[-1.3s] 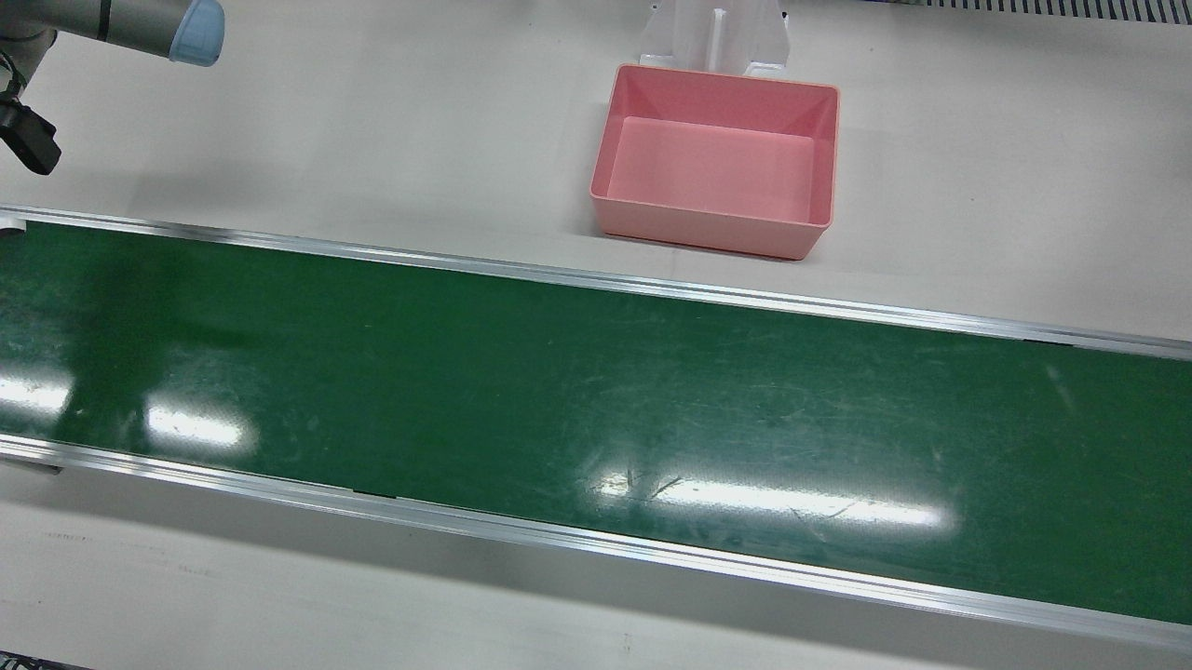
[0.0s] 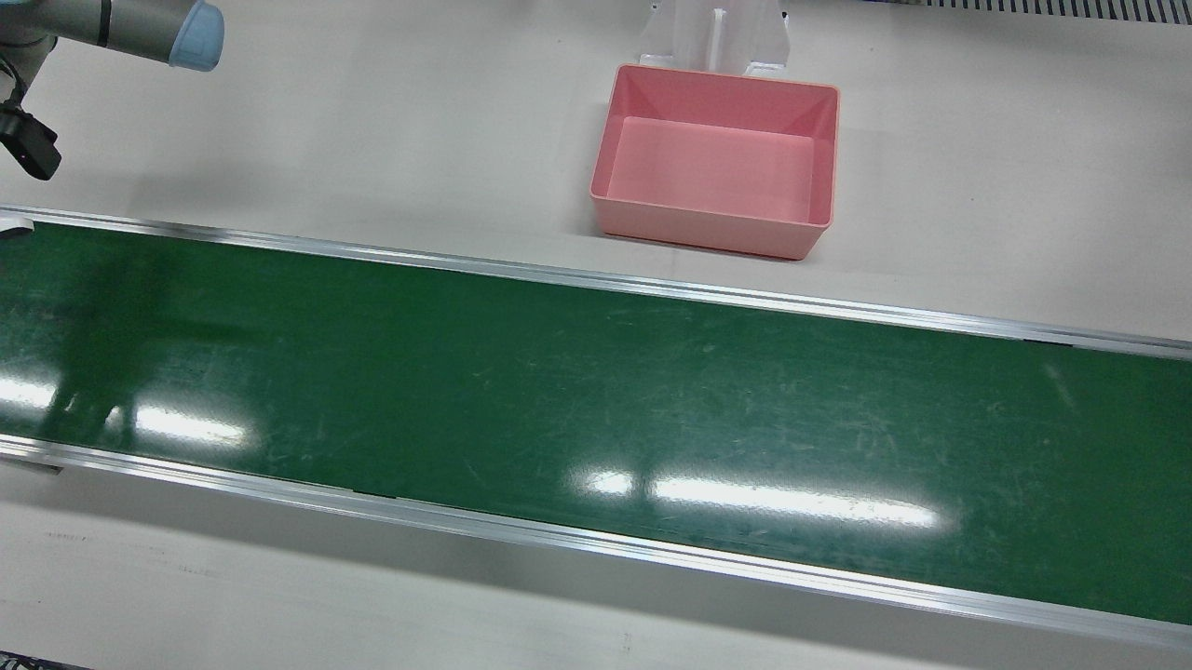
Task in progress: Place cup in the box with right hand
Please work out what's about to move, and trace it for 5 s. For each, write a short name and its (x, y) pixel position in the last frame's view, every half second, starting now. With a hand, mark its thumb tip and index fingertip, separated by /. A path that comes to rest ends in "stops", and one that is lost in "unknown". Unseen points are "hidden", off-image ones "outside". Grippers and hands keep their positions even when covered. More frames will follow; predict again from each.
light blue plastic cup: hidden (1125, 484) (1035, 470) (886, 447) (736, 425) (593, 405) (452, 386) (317, 369) (205, 354) (144, 334) (83, 315)
white five-fingered robot hand: (32, 223)/(0, 361) (44, 231)/(0, 366) (63, 238)/(0, 373) (87, 243)/(0, 380) (89, 241)/(0, 381) (95, 250)/(4, 389) (105, 263)/(9, 399) (115, 271)/(18, 406) (128, 267)/(36, 405) (120, 280)/(43, 382) (112, 293)/(51, 359)

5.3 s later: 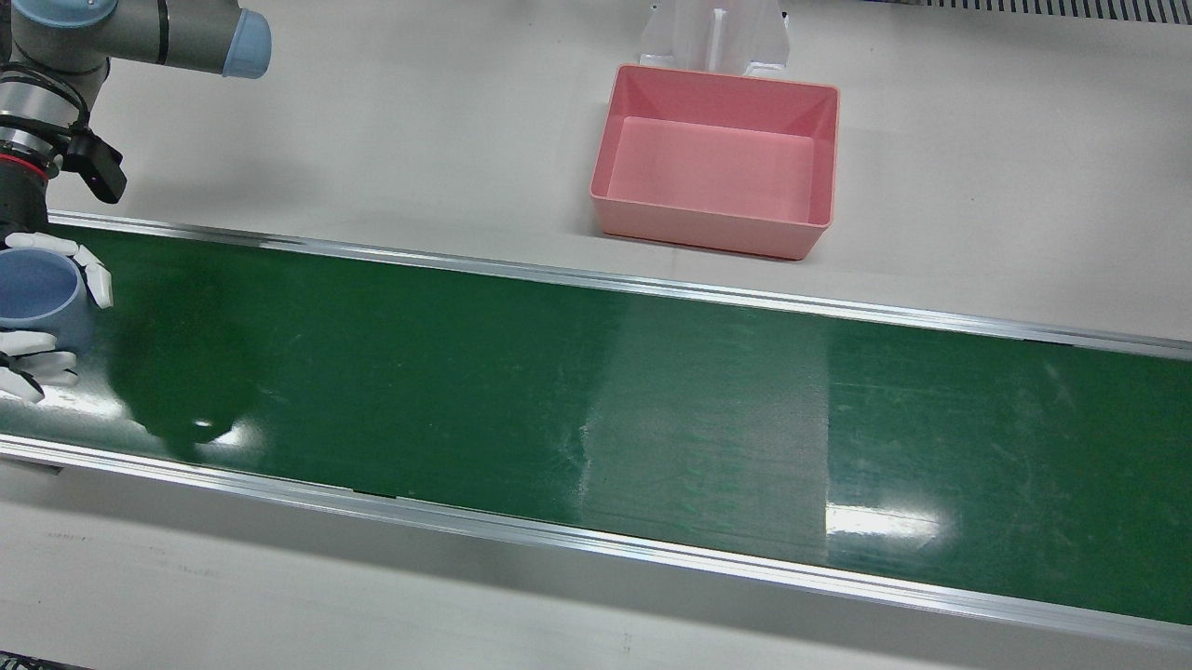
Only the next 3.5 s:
light blue plastic cup: (41, 301) (252, 195) (401, 127) (509, 83) (618, 40) (663, 60) (662, 126) (661, 190)
white five-fingered robot hand: (106, 301)/(56, 342) (312, 192)/(296, 232) (454, 122)/(458, 165) (554, 78)/(570, 126) (655, 33)/(682, 87) (651, 21)/(670, 101) (573, 32)/(569, 152) (497, 43)/(471, 203)

